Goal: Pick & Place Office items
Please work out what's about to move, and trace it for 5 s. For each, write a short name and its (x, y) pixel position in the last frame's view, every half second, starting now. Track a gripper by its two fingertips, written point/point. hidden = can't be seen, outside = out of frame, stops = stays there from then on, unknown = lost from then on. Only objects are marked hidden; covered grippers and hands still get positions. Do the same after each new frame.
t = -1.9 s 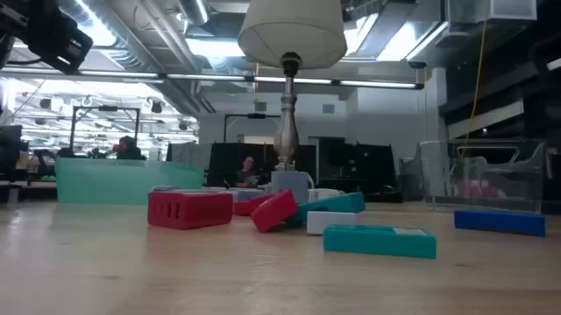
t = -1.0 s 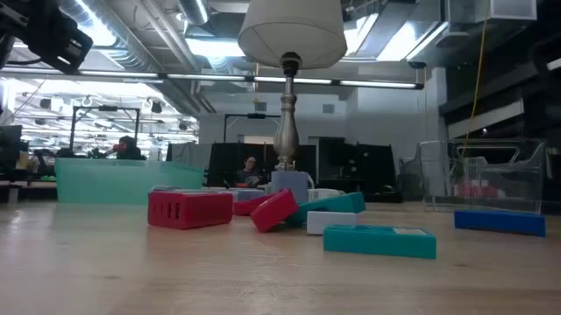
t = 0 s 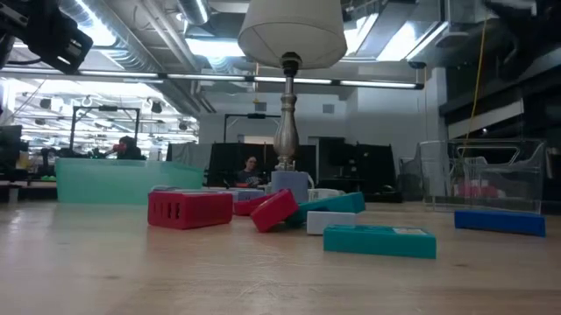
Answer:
robot's left gripper: outside outside (137, 41)/(97, 4) (141, 30)/outside (146, 51)/(136, 7) (142, 70)/(142, 29) (143, 73)/(142, 30) (143, 43)/(138, 17) outside outside outside
robot's right gripper: outside/(483, 2) (470, 33)/(468, 44) (468, 33)/(466, 45) (461, 33)/(459, 44) (459, 35)/(457, 47) (459, 33)/(457, 45) (458, 37)/(456, 48) (459, 23)/(456, 35) outside outside outside

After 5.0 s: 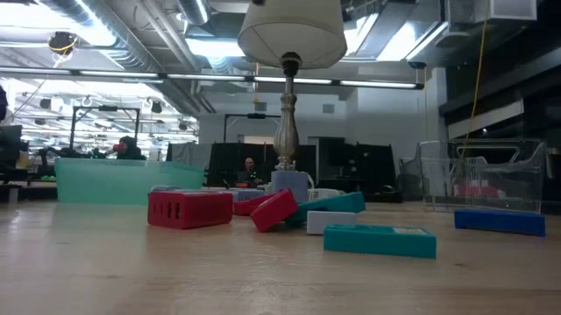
blue rectangular box: (500, 222) (500, 222) (500, 222) (500, 222) (500, 222) (511, 223) (525, 228) (523, 228) (525, 231) stops
robot's right gripper: outside outside (542, 111)/(543, 125) (507, 173)/(494, 179) (475, 186)/(463, 187) (506, 221)/(493, 215) (506, 212)/(498, 215) (452, 152)/(466, 164) (534, 209)/outside (520, 226)/outside (532, 262)/outside

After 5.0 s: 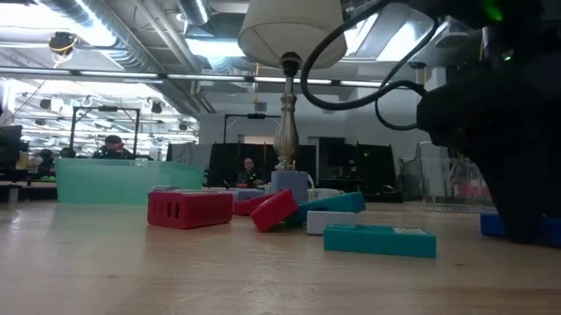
blue rectangular box: (529, 230) (447, 148) (366, 66) (468, 90) (459, 172) (459, 183) (458, 193) (458, 204) stops
robot's left gripper: outside (186, 0)/outside (193, 3)/outside (201, 13)/(208, 4) (202, 14)/(209, 5) (203, 17)/(210, 9) (205, 18)/(212, 10) (211, 32)/(219, 25) (235, 30)/(245, 21) (148, 33)/(151, 16) (100, 88)/(95, 71)
robot's right gripper: (532, 262)/outside (457, 213)/(483, 221) (354, 61)/(368, 76) (452, 92)/(467, 95) (443, 94)/(472, 98) (440, 95)/(472, 99) (427, 90)/(453, 98) (376, 67)/(393, 83) (332, 45)/(340, 77) (303, 60)/(314, 96) (266, 133)/(286, 149)

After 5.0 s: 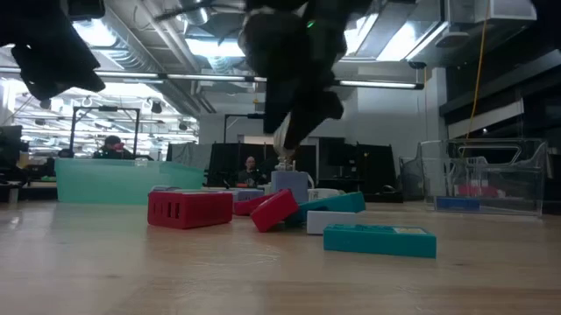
lavender-gray block: (289, 189) (289, 189) (289, 189) (289, 189) (289, 189) (280, 189) hidden (269, 187) stops
robot's left gripper: (100, 88)/(95, 71) (100, 88)/(93, 74) (100, 92)/(93, 79) (101, 89)/(95, 75) (103, 89)/(98, 75) (101, 90)/(96, 76) (102, 90)/(97, 76) (105, 89)/(100, 75) (108, 95)/(104, 83) (95, 104)/(89, 93) (94, 105)/(89, 94)
robot's right gripper: (266, 133)/(286, 149) (263, 170)/(284, 179) (277, 187)/(296, 195) (252, 170)/(276, 185) (258, 186)/(282, 196) (258, 209)/(282, 215) (268, 214)/(282, 216) (262, 209)/(263, 210) (237, 160)/(261, 174) (239, 183)/(268, 195) (240, 219)/(270, 225)

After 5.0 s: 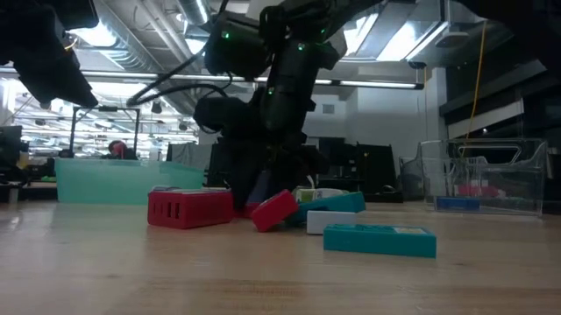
flat red box: (251, 210) (249, 208) (252, 205) (269, 103) (344, 75) (431, 110) (453, 153) (446, 194) (444, 202) stops
lavender-gray block: (269, 189) hidden hidden (288, 191) stops
robot's left gripper: (94, 105)/(89, 94) (93, 107)/(88, 96) (94, 107)/(89, 95) (111, 100)/(109, 90) (113, 96)/(111, 84) (113, 95)/(111, 84) (112, 96)/(112, 83) (138, 86)/(141, 75) (161, 83)/(166, 70) (161, 88)/(167, 75) (160, 89)/(163, 78)
robot's right gripper: (240, 219)/(270, 225) (260, 234)/(280, 233) (258, 225)/(273, 225) (257, 90)/(271, 99) (344, 66)/(355, 69) (450, 116)/(463, 114) (451, 154)/(476, 152) (445, 151)/(465, 151) (378, 76)/(385, 101) (417, 98)/(420, 133) (382, 171)/(397, 190)

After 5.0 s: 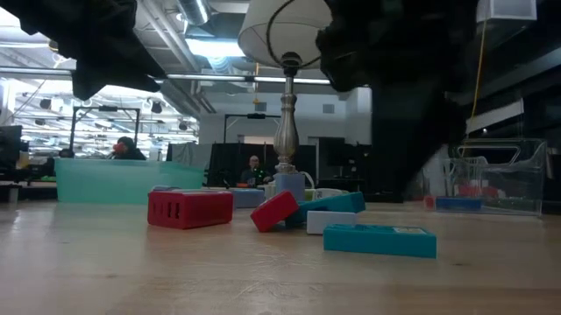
teal box with label: (380, 242) (380, 242) (352, 248) (324, 254) stops
robot's left gripper: (160, 89)/(163, 78) (158, 90)/(160, 78) (158, 90)/(159, 79) (154, 100)/(156, 89) (166, 96)/(167, 84) (176, 97)/(178, 86) (161, 94)/(162, 79) (197, 95)/(202, 77) (241, 166)/(256, 146) (286, 196)/(311, 181) (276, 217)/(304, 207)
robot's right gripper: (382, 171)/(397, 190) (411, 164)/(423, 188) (380, 180)/(387, 200) (382, 277)/(389, 282) (339, 109)/(358, 147) (297, 116)/(319, 137) (244, 89)/(266, 114) (228, 67)/(244, 97) (286, 67)/(298, 88) (317, 68)/(328, 85) (332, 69)/(341, 85)

